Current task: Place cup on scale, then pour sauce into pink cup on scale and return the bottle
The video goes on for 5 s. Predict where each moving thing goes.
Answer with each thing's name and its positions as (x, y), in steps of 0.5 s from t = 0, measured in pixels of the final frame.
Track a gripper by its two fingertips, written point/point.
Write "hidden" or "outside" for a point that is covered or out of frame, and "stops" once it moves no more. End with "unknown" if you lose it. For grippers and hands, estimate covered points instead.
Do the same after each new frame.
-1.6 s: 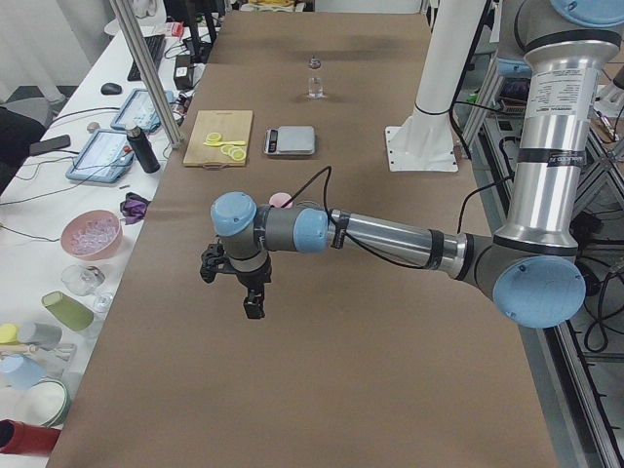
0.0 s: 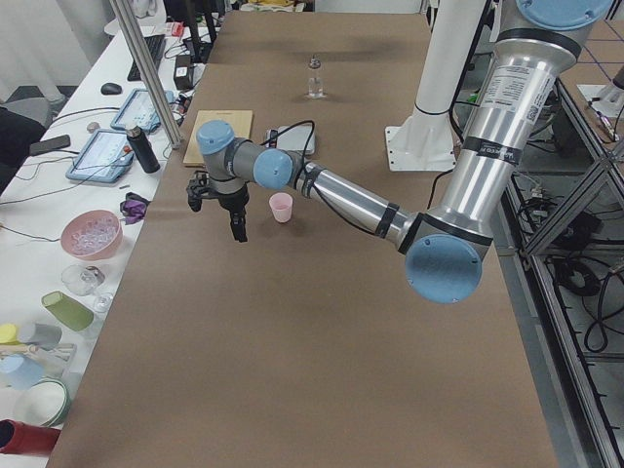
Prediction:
pink plastic cup: (281, 208) (281, 208) (281, 208) (281, 208) (281, 208) (281, 208) (281, 208) (281, 208) (281, 206) (280, 200) (279, 195)
robot's left gripper: (244, 241)/(243, 216) (257, 217)/(253, 195) (271, 207)/(266, 187) (276, 208)/(271, 188) (280, 212)/(276, 193) (281, 214)/(278, 198) (284, 215)/(281, 200) (284, 216)/(281, 201) (285, 215)/(284, 203) (284, 215)/(283, 205) (284, 210)/(284, 207)
robot's right gripper: (322, 0)/outside (327, 8)/(322, 0) (329, 13)/(321, 7) (331, 18)/(320, 14) (328, 24)/(316, 21) (328, 34)/(317, 32) (325, 47)/(315, 45) (324, 51)/(313, 50) (323, 59)/(311, 57) (324, 67)/(311, 65) (325, 71)/(311, 68)

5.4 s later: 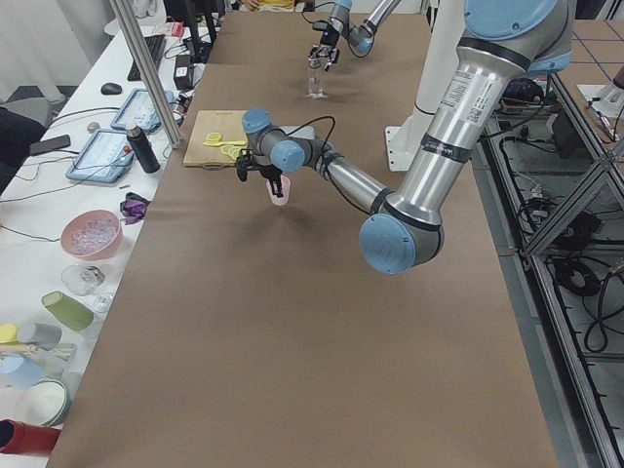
pink plastic cup: (279, 190) (276, 170) (274, 149) (273, 130) (279, 123) (283, 120) (285, 121) stops
clear glass sauce bottle: (315, 79) (315, 79) (315, 79) (315, 79) (315, 79) (315, 79) hidden hidden hidden hidden (304, 70)
robot's left gripper: (281, 198)/(281, 197) (278, 172)/(278, 172) (276, 152)/(276, 151) (279, 133)/(279, 132) (287, 125)/(287, 124) (287, 122)/(287, 122) (289, 125)/(288, 125) (294, 125)/(293, 125) (294, 126)/(294, 125) (297, 129)/(290, 120) (297, 125)/(289, 111)
robot's right gripper: (326, 72)/(311, 68) (328, 76)/(313, 72) (329, 81)/(315, 77) (328, 83)/(313, 79) (327, 81)/(312, 78) (325, 79)/(310, 75) (322, 79)/(307, 75) (321, 80)/(306, 76) (317, 80)/(306, 77) (311, 79)/(301, 75) (304, 75)/(293, 71)

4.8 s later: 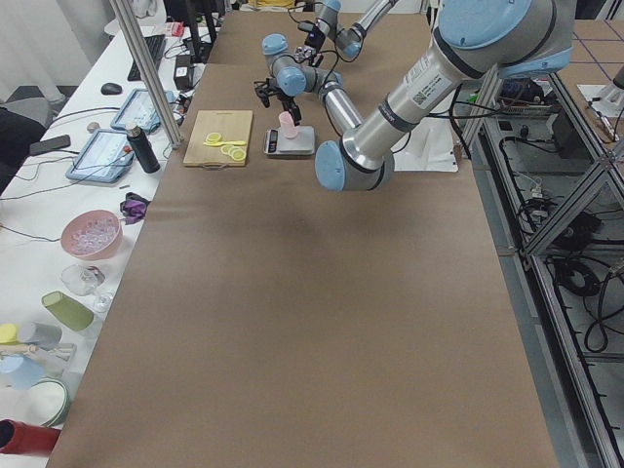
clear glass sauce bottle: (304, 70) hidden hidden hidden hidden (295, 82) (295, 83) (296, 85) (297, 89) stops
robot's left gripper: (297, 126)/(288, 112) (293, 131)/(287, 115) (278, 147)/(278, 129) (254, 166)/(259, 147) (238, 201)/(247, 181) (225, 254)/(236, 229) (233, 317)/(243, 287) (253, 334)/(262, 301) (259, 333)/(267, 300) (259, 333)/(267, 300) (259, 327)/(267, 294)
robot's right gripper: (305, 75)/(295, 71) (300, 78)/(289, 73) (295, 84)/(284, 77) (298, 84)/(288, 76) (297, 87)/(286, 79) (298, 90)/(287, 81) (300, 92)/(289, 82) (300, 97)/(290, 87) (301, 100)/(290, 89) (305, 102)/(295, 92) (305, 106)/(294, 96)

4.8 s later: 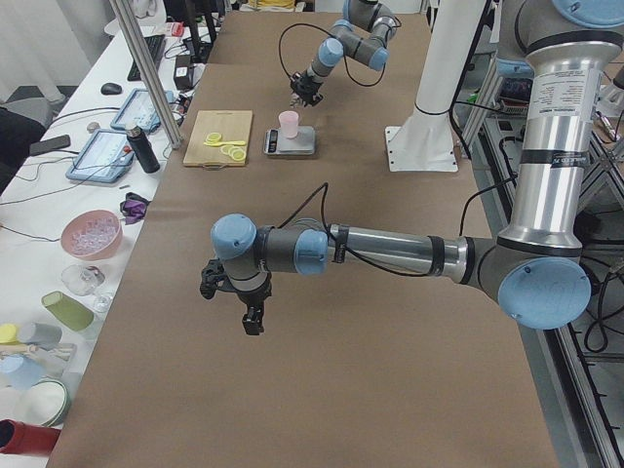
robot's left gripper: (260, 330)/(267, 297) (259, 322)/(267, 289) (259, 319)/(267, 286) (258, 318)/(266, 285) (257, 317)/(266, 284) (257, 317)/(266, 285) (257, 318)/(266, 285) (257, 317)/(265, 285) stops

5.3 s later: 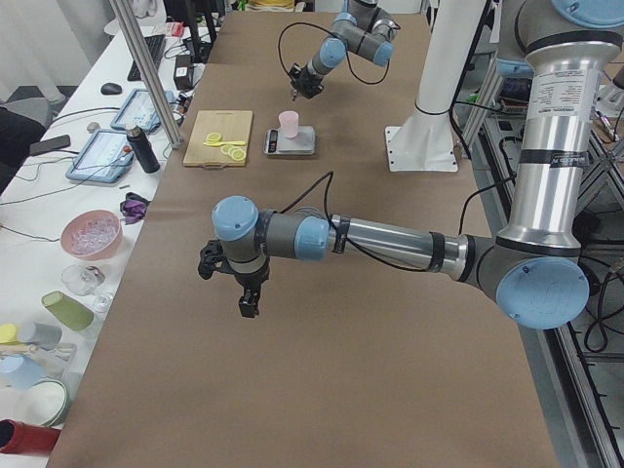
clear glass sauce bottle: (300, 84) (298, 78) (294, 71) (289, 64) (285, 57) (284, 52) (285, 47) (289, 46) stops
robot's right gripper: (305, 93)/(293, 83) (302, 88)/(290, 77) (295, 80)/(284, 69) (289, 72)/(278, 62) (288, 64)/(277, 56) (286, 60)/(276, 54) (287, 48)/(278, 43) (290, 45)/(282, 42) (293, 47)/(284, 44) stops

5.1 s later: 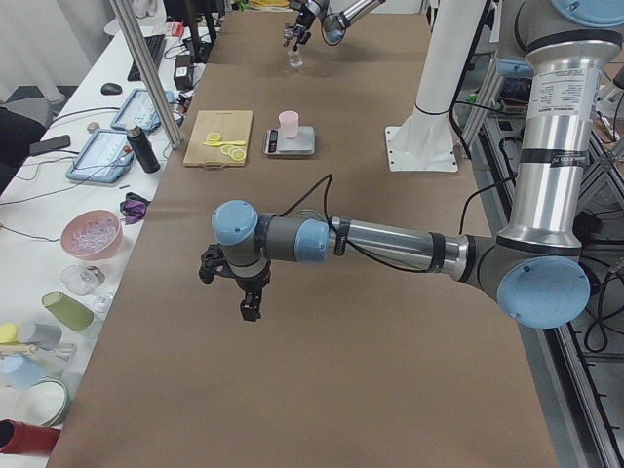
clear glass sauce bottle: (293, 50) (292, 52) (291, 53) (291, 55) (292, 57) (293, 59) (294, 61) stops
robot's right gripper: (294, 51)/(286, 47) (293, 53)/(285, 48) (293, 54)/(284, 49) (293, 57)/(284, 52) (293, 58)/(284, 53) (296, 62)/(287, 58) (298, 64)/(288, 60) (298, 64)/(289, 60) (300, 64)/(289, 60) (303, 63)/(289, 58) (306, 60)/(293, 55)

